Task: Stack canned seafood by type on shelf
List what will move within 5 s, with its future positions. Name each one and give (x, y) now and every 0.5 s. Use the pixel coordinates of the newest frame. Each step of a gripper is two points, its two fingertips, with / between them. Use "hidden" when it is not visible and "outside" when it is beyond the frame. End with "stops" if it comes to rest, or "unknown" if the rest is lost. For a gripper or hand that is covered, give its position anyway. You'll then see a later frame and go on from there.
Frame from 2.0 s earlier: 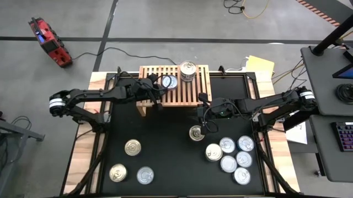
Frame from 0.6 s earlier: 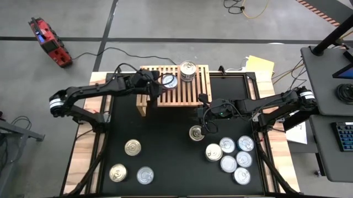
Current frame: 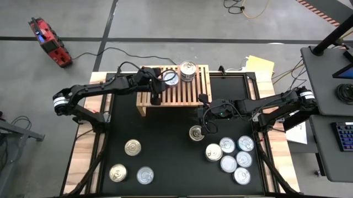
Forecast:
left gripper: (168, 86)/(168, 87) (167, 83)/(167, 84) (169, 84)/(169, 86) (169, 93)/(169, 95) (167, 115)/(167, 117) (166, 132)/(166, 134) (167, 135)/(167, 137) (167, 134)/(167, 136) (170, 132)/(170, 133) (175, 128)/(175, 129) (149, 137)/(150, 142)
right gripper: (190, 117)/(190, 118) (190, 117)/(190, 118) (190, 117)/(190, 119) (190, 118)/(190, 120) (191, 127)/(191, 129) (191, 136)/(192, 138) (197, 136)/(198, 138) (207, 138)/(208, 140) (210, 139)/(210, 141) (207, 138)/(208, 140) (201, 141)/(201, 143)

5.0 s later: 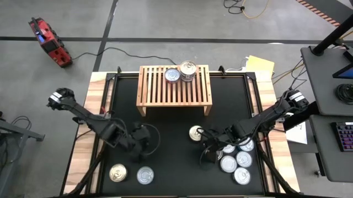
silver can with green label: (145, 175) (145, 175) (145, 175) (145, 175) (146, 175) (153, 168) (161, 159) (164, 156) stops
left gripper: (149, 137)/(150, 142) (140, 160)/(145, 168) (138, 167)/(150, 176) (137, 169)/(152, 180) (139, 169)/(152, 180) (146, 162)/(158, 174) (154, 154)/(165, 167) (152, 152)/(161, 166) (148, 155)/(157, 167) (151, 156)/(159, 169) (152, 156)/(160, 169)
right gripper: (201, 141)/(201, 143) (201, 142)/(201, 144) (192, 156)/(193, 158) (175, 164)/(175, 166) (167, 164)/(168, 166) (166, 163)/(166, 164) (171, 161)/(172, 163) (175, 156)/(176, 161) (178, 152)/(178, 160) (172, 149)/(173, 155) (170, 150)/(171, 156)

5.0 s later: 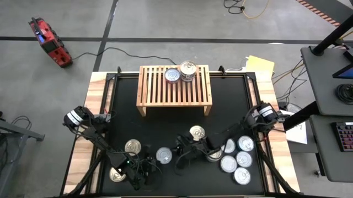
silver can with green label: (164, 156) (164, 156) (163, 156) (163, 156) (160, 156) (158, 156) (156, 156) (161, 147) (167, 137) (171, 134) (175, 129)
left gripper: (152, 156)/(160, 169) (151, 156)/(159, 169) (151, 156)/(159, 169) (151, 156)/(159, 169) (150, 155)/(159, 168) (150, 155)/(158, 167) (149, 155)/(157, 167) (151, 157)/(157, 166) (154, 160)/(156, 164) (158, 147)/(159, 150) (164, 133)/(164, 134)
right gripper: (170, 150)/(171, 156) (168, 152)/(169, 157) (166, 153)/(167, 158) (166, 156)/(166, 154) (165, 159)/(166, 152) (161, 160)/(164, 152) (157, 161)/(160, 153) (163, 151)/(165, 144) (168, 142)/(171, 135) (173, 138)/(175, 132) (176, 133)/(178, 127)

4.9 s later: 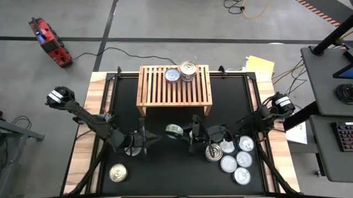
silver can with green label: (174, 131) (177, 126) (177, 131) (177, 131) (177, 132) (176, 133) (176, 130) (171, 129) (165, 128) (162, 129) (162, 131)
left gripper: (162, 136)/(162, 138) (162, 121)/(164, 129) (167, 127)/(167, 138) (169, 127)/(169, 137) (172, 128)/(172, 137) (174, 128)/(174, 136) (173, 125)/(173, 133) (168, 125)/(168, 129) (162, 126)/(161, 124) (159, 127)/(158, 125) (160, 128)/(158, 130)
right gripper: (176, 135)/(178, 129) (179, 130)/(181, 123) (179, 135)/(180, 128) (179, 136)/(180, 128) (179, 136)/(180, 128) (179, 137)/(180, 129) (181, 138)/(181, 125) (182, 138)/(182, 124) (184, 138)/(183, 124) (183, 138)/(181, 127) (177, 138)/(173, 131)

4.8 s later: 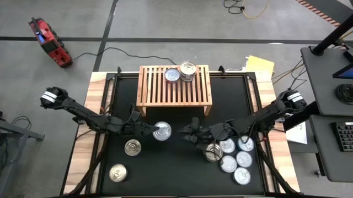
silver can with green label: (162, 131) (162, 131) (162, 130) (163, 126) (167, 121) (177, 120) (177, 121) (172, 118) (167, 113) (161, 108) (156, 98)
left gripper: (160, 128)/(158, 130) (160, 128)/(159, 130) (161, 128)/(159, 129) (160, 128)/(159, 125) (160, 129)/(157, 121) (159, 132)/(159, 120) (165, 132)/(166, 120) (165, 127)/(167, 117) (161, 120)/(163, 112) (157, 112)/(159, 107) (154, 102)/(156, 97)
right gripper: (181, 139)/(178, 131) (171, 135)/(167, 129) (167, 133)/(164, 127) (167, 129)/(165, 124) (171, 125)/(170, 119) (181, 124)/(180, 117) (181, 125)/(179, 119) (181, 126)/(179, 118) (182, 125)/(181, 115) (183, 124)/(183, 113) (184, 124)/(184, 112)

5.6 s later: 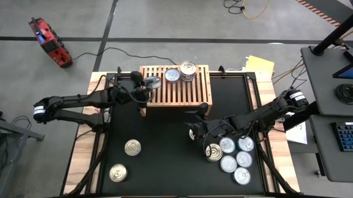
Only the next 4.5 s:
left gripper: (152, 87)/(154, 80) (153, 86)/(154, 79) (153, 84)/(155, 77) (154, 83)/(156, 76) (153, 84)/(155, 77) (152, 85)/(154, 77) (149, 85)/(150, 75) (144, 84)/(145, 72) (143, 85)/(143, 73) (147, 87)/(148, 81)
right gripper: (184, 123)/(185, 112) (184, 123)/(185, 112) (185, 123)/(185, 112) (185, 123)/(185, 112) (185, 123)/(185, 112) (185, 123)/(185, 112) (185, 123)/(185, 112) (185, 123)/(186, 112) (187, 116)/(188, 107) (192, 99)/(192, 94)

